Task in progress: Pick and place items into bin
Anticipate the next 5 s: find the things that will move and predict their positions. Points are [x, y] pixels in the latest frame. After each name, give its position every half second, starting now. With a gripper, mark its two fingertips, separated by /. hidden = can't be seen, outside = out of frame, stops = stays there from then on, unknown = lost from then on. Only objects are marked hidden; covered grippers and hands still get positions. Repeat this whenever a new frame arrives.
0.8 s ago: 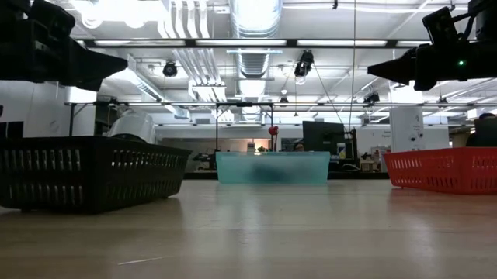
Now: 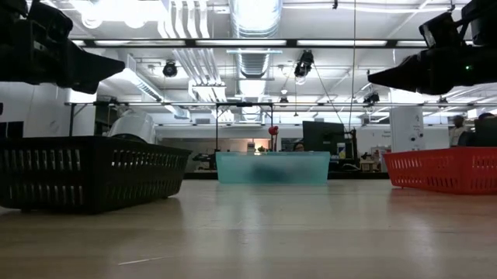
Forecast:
robot's right gripper: [366, 79]/[366, 79] [373, 85]/[373, 85] [385, 72]/[385, 72] stops

